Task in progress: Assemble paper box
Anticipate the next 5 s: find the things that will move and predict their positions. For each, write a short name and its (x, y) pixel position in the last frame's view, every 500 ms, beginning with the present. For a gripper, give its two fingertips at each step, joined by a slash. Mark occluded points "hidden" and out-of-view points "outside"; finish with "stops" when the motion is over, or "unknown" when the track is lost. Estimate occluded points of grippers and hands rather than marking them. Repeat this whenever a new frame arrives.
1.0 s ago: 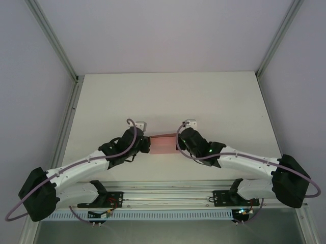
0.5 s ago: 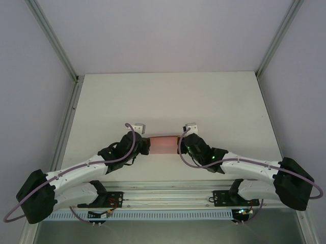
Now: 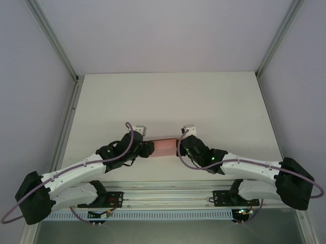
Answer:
pink paper box: (162, 147) (161, 149) (159, 149) (159, 148) (161, 147) (161, 146) (160, 146) (159, 145) (156, 143) stops
robot's left gripper: (146, 143)/(153, 144) (133, 145)/(150, 143) (136, 147)/(149, 138) (143, 143)/(149, 139) (143, 143)/(148, 140) (144, 142)/(148, 139) (144, 143)/(148, 140) (143, 143)/(146, 141) (142, 142)/(145, 141) (139, 141)/(141, 140) (143, 140)/(144, 140)
robot's right gripper: (179, 140)/(179, 140) (178, 141)/(178, 141) (178, 142)/(178, 142) (175, 145)/(177, 144) (179, 137)/(191, 137) (175, 136)/(183, 137) (175, 141)/(179, 142) (175, 140)/(177, 140) (174, 139)/(175, 139) (172, 137)/(172, 137) (175, 138)/(175, 138)

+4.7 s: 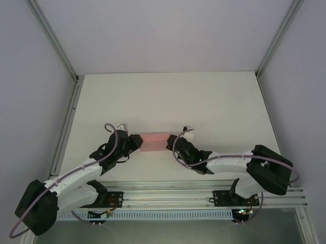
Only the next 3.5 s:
pink paper box: (155, 142) (157, 142) (159, 143) (160, 141) (160, 140) (163, 130) (171, 127) (173, 128)
robot's left gripper: (140, 140)/(142, 139) (144, 140)/(145, 140) (142, 142)/(146, 141) (142, 141)/(151, 139) (119, 132)/(137, 128) (96, 132)/(117, 126) (94, 133)/(114, 126) (95, 130)/(115, 123)
robot's right gripper: (172, 138)/(172, 138) (175, 137)/(175, 137) (171, 132)/(177, 133) (162, 131)/(174, 120) (164, 144)/(164, 127) (166, 135)/(166, 127) (174, 128)/(174, 117) (177, 130)/(187, 113)

